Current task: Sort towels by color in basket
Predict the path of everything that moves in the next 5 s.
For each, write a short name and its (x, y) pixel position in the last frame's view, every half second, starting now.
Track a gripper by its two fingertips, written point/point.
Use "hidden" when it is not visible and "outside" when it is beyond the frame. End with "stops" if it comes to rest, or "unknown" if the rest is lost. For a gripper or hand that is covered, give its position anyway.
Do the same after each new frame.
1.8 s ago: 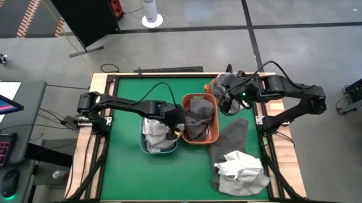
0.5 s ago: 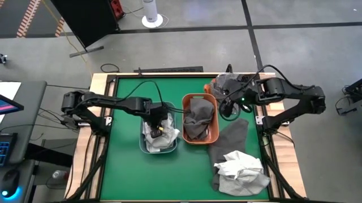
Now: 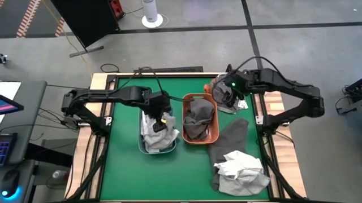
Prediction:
grey checked towel: (227, 94) (227, 94) (227, 94) (229, 94) (227, 91) (226, 87) (235, 90) (242, 106) (240, 110) (238, 115) (236, 117)
robot's left gripper: (163, 116)/(166, 126) (155, 104)/(159, 114) (146, 99)/(152, 108) (143, 102)/(149, 111) (144, 100)/(150, 110) (150, 96)/(155, 106) stops
robot's right gripper: (224, 94)/(232, 85) (222, 89)/(230, 83) (221, 89)/(227, 83) (223, 94)/(225, 92) (228, 90)/(228, 90) (230, 83)/(230, 83) (242, 86)/(242, 86) (247, 103)/(248, 103) (241, 111)/(246, 105) (226, 107)/(231, 99) (226, 106)/(230, 100)

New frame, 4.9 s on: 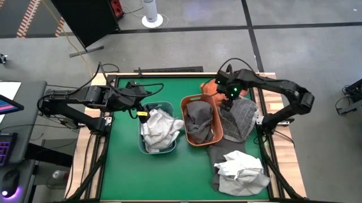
grey checked towel: (237, 118) (233, 111) (230, 103) (226, 96) (220, 98) (214, 100) (210, 107) (206, 111) (206, 117) stops
robot's right gripper: (225, 106)/(230, 98) (231, 108)/(231, 107) (228, 105)/(228, 105) (253, 70)/(253, 70) (221, 76)/(221, 76) (234, 71)/(234, 71) (217, 84)/(217, 84) (190, 103)/(190, 103) (201, 124)/(201, 124) (204, 135)/(204, 129) (206, 123)/(207, 112)

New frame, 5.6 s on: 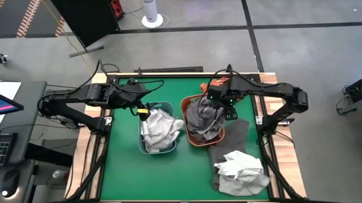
grey checked towel: (206, 117) (206, 117) (202, 115) (199, 115) (199, 116) (199, 117) stops
robot's left gripper: (152, 92)/(157, 103) (152, 93)/(157, 103) (152, 92)/(157, 103) (152, 92)/(158, 103) (153, 96)/(158, 106) (153, 95)/(158, 105) (158, 108)/(162, 117) (158, 109)/(163, 116) (145, 102)/(151, 108) stops
robot's right gripper: (227, 112)/(225, 102) (224, 114)/(223, 109) (217, 106)/(217, 106) (200, 115)/(200, 115) (203, 126)/(203, 125) (209, 131)/(210, 130) (214, 124)/(217, 116) (189, 118)/(189, 108) (182, 127)/(182, 117) (188, 135)/(186, 126) (189, 121)/(189, 121)

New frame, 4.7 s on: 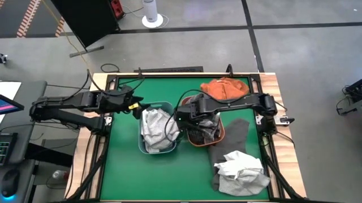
robot's left gripper: (144, 99)/(150, 104) (145, 101)/(150, 107) (146, 101)/(151, 107) (145, 100)/(150, 106) (139, 98)/(145, 104) (139, 98)/(145, 104) (149, 110)/(154, 116) (170, 121)/(174, 130) (178, 123)/(179, 133) (178, 126)/(178, 127) (158, 131)/(158, 131)
robot's right gripper: (188, 128)/(187, 126) (192, 119)/(192, 118) (211, 119)/(211, 115) (181, 114)/(181, 105) (183, 121)/(184, 114) (196, 123)/(197, 118) (199, 119)/(200, 114) (217, 86)/(220, 81) (222, 85)/(225, 80) stops

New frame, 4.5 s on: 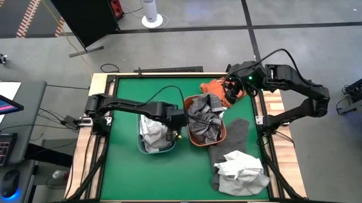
robot's left gripper: (178, 126)/(178, 127) (158, 131)/(158, 131) (161, 133)/(161, 134) (160, 129)/(161, 136) (175, 129)/(174, 137) (171, 135)/(171, 138) (162, 137)/(162, 137) (162, 136)/(162, 138) (163, 129)/(163, 137) (160, 117)/(162, 126) (151, 109)/(154, 118)
robot's right gripper: (221, 85)/(225, 80) (221, 85)/(224, 80) (218, 88)/(221, 83) (219, 90)/(222, 85) (219, 90)/(222, 85) (218, 92)/(221, 88) (219, 94)/(222, 89) (218, 104)/(221, 98) (221, 103)/(224, 98) (210, 102)/(213, 98) (210, 101)/(215, 93)

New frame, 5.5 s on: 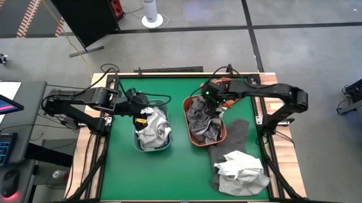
orange basket: (204, 120) (204, 120) (204, 120) (206, 119) (206, 119) (206, 118) (208, 118) (210, 118) stops
dark grey towel: (203, 122) (203, 122) (203, 122) (204, 121) (204, 120) (205, 120) (206, 120) (208, 119) stops
robot's right gripper: (207, 105)/(210, 99) (208, 112)/(208, 111) (207, 130)/(207, 129) (210, 126)/(211, 122) (216, 117)/(221, 107) (221, 94)/(229, 87) (206, 112)/(210, 103) (211, 128)/(214, 118) (217, 115)/(221, 105) (226, 92)/(234, 85) (223, 85)/(232, 81)

